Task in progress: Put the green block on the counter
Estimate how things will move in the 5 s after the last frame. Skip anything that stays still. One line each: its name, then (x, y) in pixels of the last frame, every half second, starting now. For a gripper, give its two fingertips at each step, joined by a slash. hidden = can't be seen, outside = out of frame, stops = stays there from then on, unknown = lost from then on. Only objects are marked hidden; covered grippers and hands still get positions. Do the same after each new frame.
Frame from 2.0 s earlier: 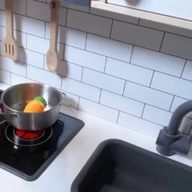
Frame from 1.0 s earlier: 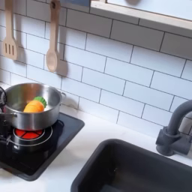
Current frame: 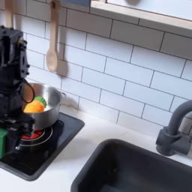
green block: (1, 143) (9, 137) (16, 138) (20, 147) (20, 147) (20, 147) (20, 147) (20, 147) (19, 147) (17, 148) (16, 148)
black robot gripper: (0, 146)/(9, 153) (2, 140)/(19, 147) (5, 137)/(28, 144) (7, 138)/(33, 145) (5, 140)/(37, 148) (4, 138)/(37, 147) (4, 138)/(37, 147) (4, 138)/(37, 147) (1, 141)/(32, 150) (0, 144)/(27, 152) (0, 145)/(24, 154)

